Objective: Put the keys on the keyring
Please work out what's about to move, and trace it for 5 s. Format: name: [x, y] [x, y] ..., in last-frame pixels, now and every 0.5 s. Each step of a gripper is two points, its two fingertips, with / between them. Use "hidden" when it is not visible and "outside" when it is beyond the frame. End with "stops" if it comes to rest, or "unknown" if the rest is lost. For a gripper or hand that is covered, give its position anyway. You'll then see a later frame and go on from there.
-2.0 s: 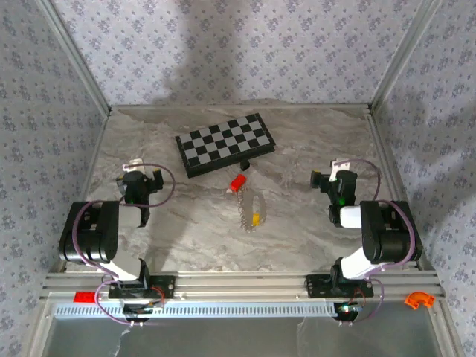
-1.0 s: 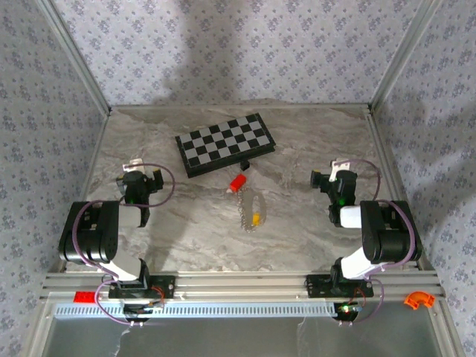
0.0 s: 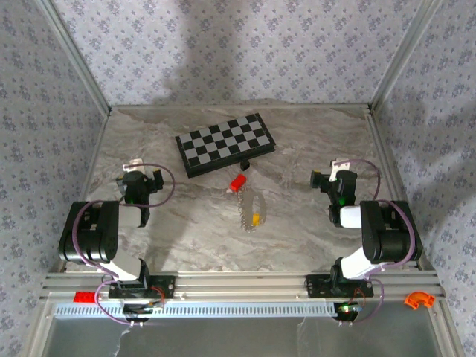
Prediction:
robot's left gripper: [127, 177]/[153, 171] [127, 176]/[153, 171] [132, 164]/[160, 160] [185, 176]/[209, 178] [228, 203]/[242, 208] [254, 210]/[262, 214] [250, 217]/[256, 220] [232, 207]/[239, 209] [227, 205]/[233, 206] stops
robot's right gripper: [319, 171]/[344, 173] [319, 170]/[345, 173] [320, 159]/[348, 163] [301, 176]/[325, 180] [275, 211]/[291, 212] [285, 215]/[299, 219] [281, 222]/[293, 224] [257, 228]/[263, 228] [254, 228]/[259, 227] [254, 227]/[256, 227] [251, 227]/[253, 226]

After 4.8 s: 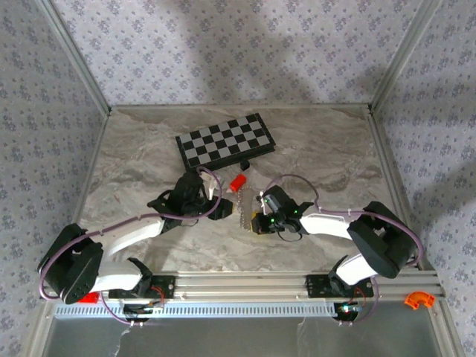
metal keyring plate with small rings: [252, 209] [251, 208] [250, 207] [250, 210] [251, 217] [243, 231] [237, 235] [239, 233] [242, 232] stops
robot's left gripper: [228, 204]/[234, 206] [227, 205]/[233, 207] [227, 205]/[233, 207] [226, 201]/[232, 203] [227, 198]/[230, 202] [237, 215]/[238, 219] [240, 219]/[240, 223] [246, 220]/[245, 224] [248, 220]/[248, 221] [245, 215]/[245, 222] [247, 216]/[248, 221]
robot's right gripper: [253, 227]/[255, 227] [250, 227]/[253, 226] [250, 225]/[250, 225] [251, 214]/[251, 214] [253, 215]/[253, 215] [252, 218]/[252, 218] [252, 218]/[252, 218] [253, 216]/[253, 216] [252, 217]/[252, 217] [254, 220]/[254, 220] [253, 221]/[253, 221]

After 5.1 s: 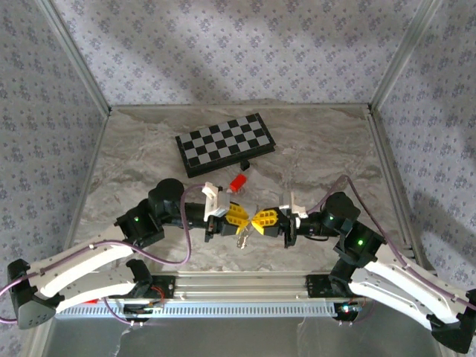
robot's left gripper: [248, 216]/[248, 221] [248, 220]/[248, 222] [248, 221]/[248, 221] [245, 221]/[245, 221] [243, 220]/[243, 221] [241, 225]/[241, 225] [241, 226]/[241, 226] [241, 225]/[241, 225] [234, 216]/[235, 227] [238, 217]/[238, 225] [244, 217]/[244, 223]
robot's right gripper: [253, 221]/[253, 221] [252, 221]/[252, 221] [252, 222]/[252, 221] [253, 223]/[254, 215] [255, 224]/[257, 214] [251, 227]/[253, 215] [246, 230]/[247, 220] [245, 226]/[245, 226] [250, 225]/[250, 225] [248, 222]/[248, 222] [247, 220]/[247, 220]

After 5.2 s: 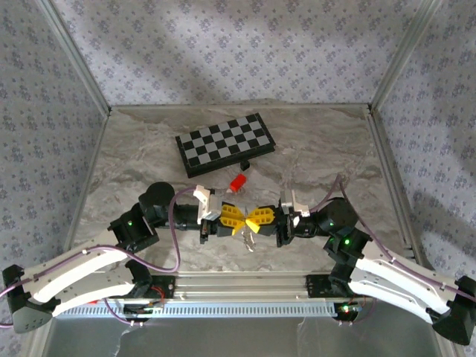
robot's left gripper: [244, 217]/[244, 222] [245, 219]/[245, 219] [244, 221]/[244, 221] [242, 225]/[242, 225] [242, 226]/[242, 226] [242, 225]/[242, 225] [235, 217]/[236, 227] [241, 215]/[241, 225] [245, 219]/[245, 224] [246, 221]/[246, 221] [245, 219]/[245, 219]
robot's right gripper: [247, 219]/[247, 219] [248, 218]/[248, 217] [251, 226]/[252, 214] [248, 228]/[250, 219] [246, 229]/[248, 221] [245, 224]/[245, 224] [249, 225]/[249, 225] [246, 223]/[246, 223] [246, 222]/[246, 222] [247, 223]/[247, 223] [254, 235]/[256, 214]

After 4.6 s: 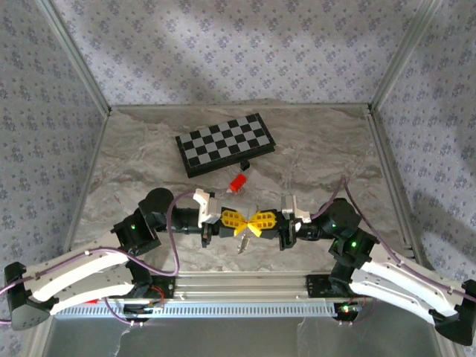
metal keyring plate with small rings: [244, 231] [244, 232] [244, 234] [241, 231] [238, 228] [234, 225] [234, 224] [234, 224] [234, 224] [236, 224] [239, 224]
key with yellow tag: [261, 217] [261, 217] [261, 217] [262, 218] [262, 218] [263, 219] [262, 219] [258, 215] [256, 216] [254, 220] [251, 221]
robot's left gripper: [246, 222]/[246, 222] [244, 218]/[244, 218] [239, 221]/[239, 221] [234, 213]/[234, 213] [233, 212]/[233, 212] [232, 212]/[232, 212] [232, 212]/[232, 212] [231, 212]/[231, 212] [231, 214]/[231, 214] [234, 215]/[234, 215] [236, 217]/[236, 217]
robot's right gripper: [248, 223]/[248, 223] [256, 231]/[260, 210] [260, 206]/[270, 201] [255, 214]/[263, 212] [255, 216]/[262, 213] [256, 215]/[260, 214] [257, 214]/[258, 214] [257, 209]/[257, 209] [259, 207]/[259, 207] [254, 217]/[254, 217] [253, 218]/[253, 217]

